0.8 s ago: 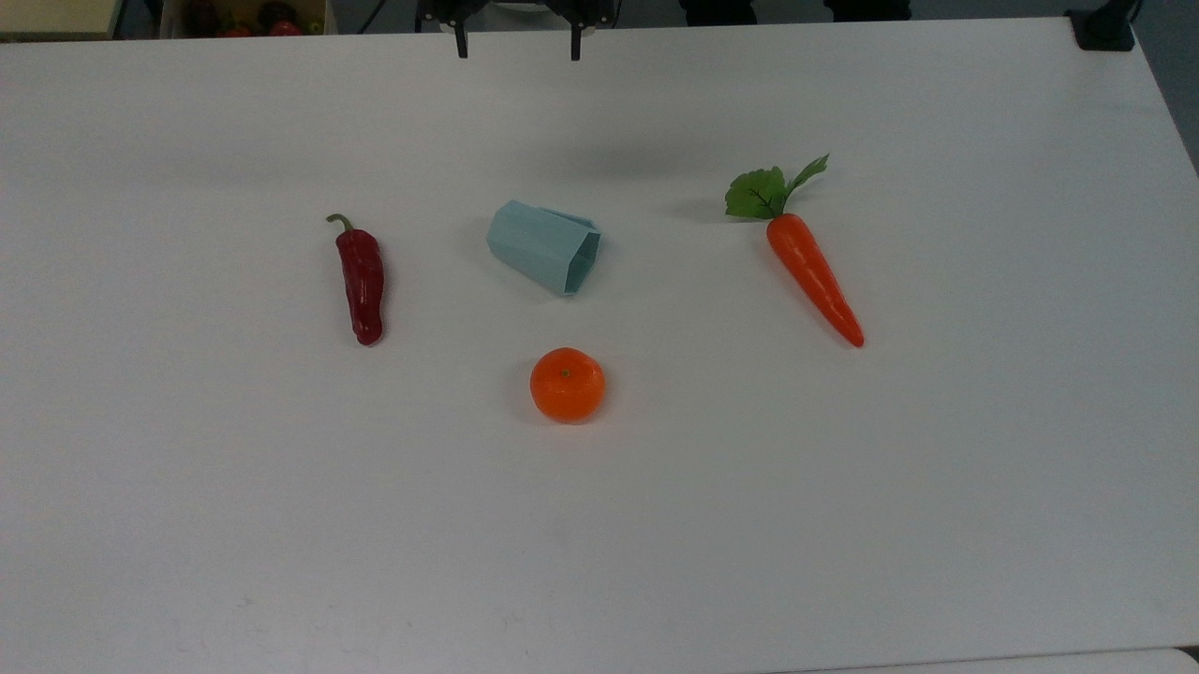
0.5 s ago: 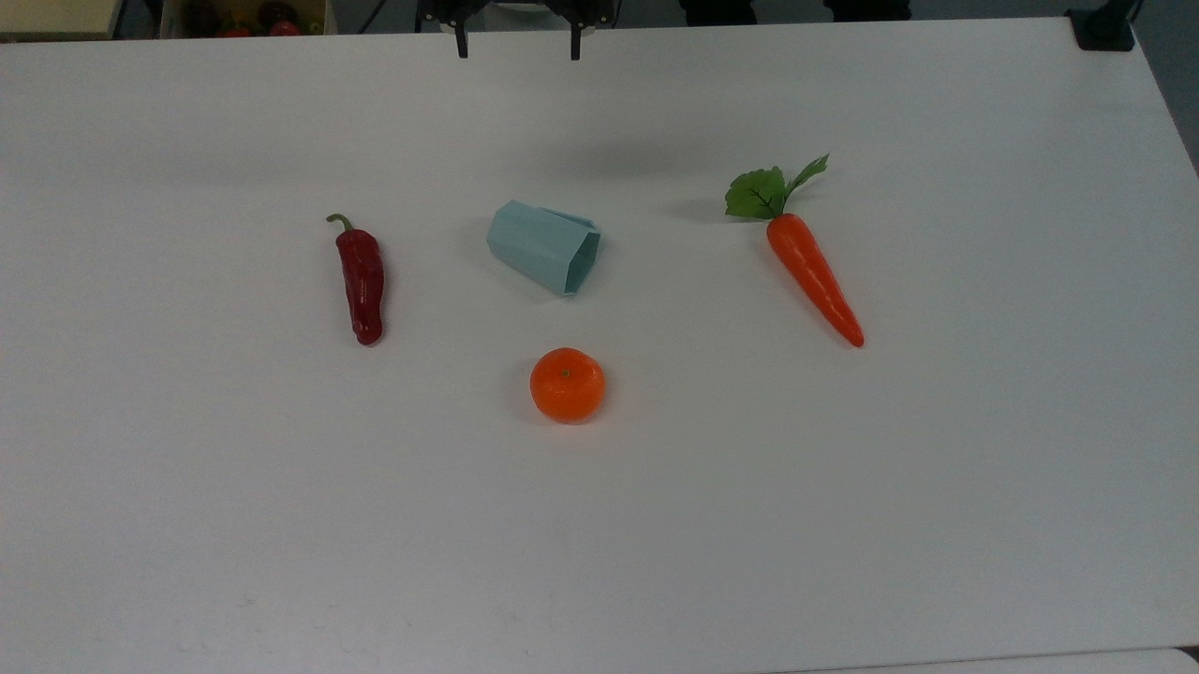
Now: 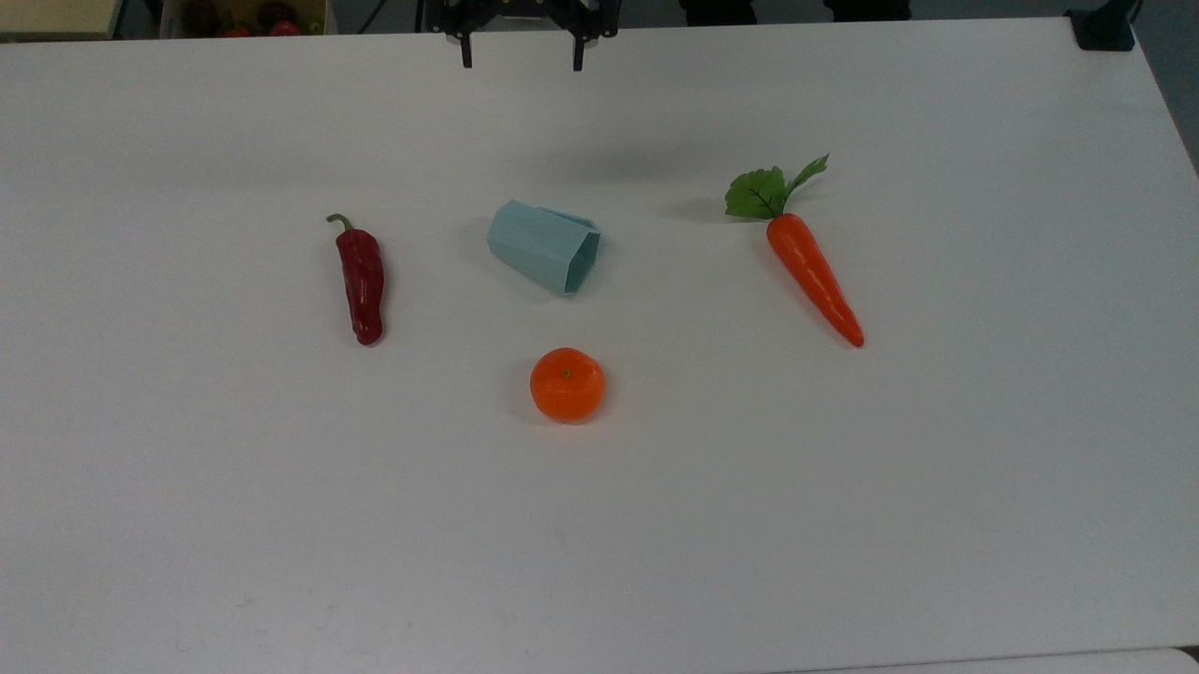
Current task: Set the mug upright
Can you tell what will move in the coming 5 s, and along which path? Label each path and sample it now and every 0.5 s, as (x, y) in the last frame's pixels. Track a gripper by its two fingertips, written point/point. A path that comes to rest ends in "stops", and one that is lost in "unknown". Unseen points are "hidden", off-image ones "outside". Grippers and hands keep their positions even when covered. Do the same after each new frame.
light blue faceted mug: (543, 247) (543, 247) (543, 247) (538, 244) (526, 230) (526, 206) (536, 189) (572, 209) (594, 236) (587, 243) (586, 243)
gripper: (472, 57)/(571, 62) (512, 138)/(600, 158) (537, 208)/(611, 242) (515, 210)/(575, 251) (520, 210)/(556, 232) (515, 191)/(524, 194) (500, 178)/(503, 178) (541, 207)/(544, 207) (569, 246)/(572, 245) (556, 259)/(566, 253) (508, 238)/(579, 204)

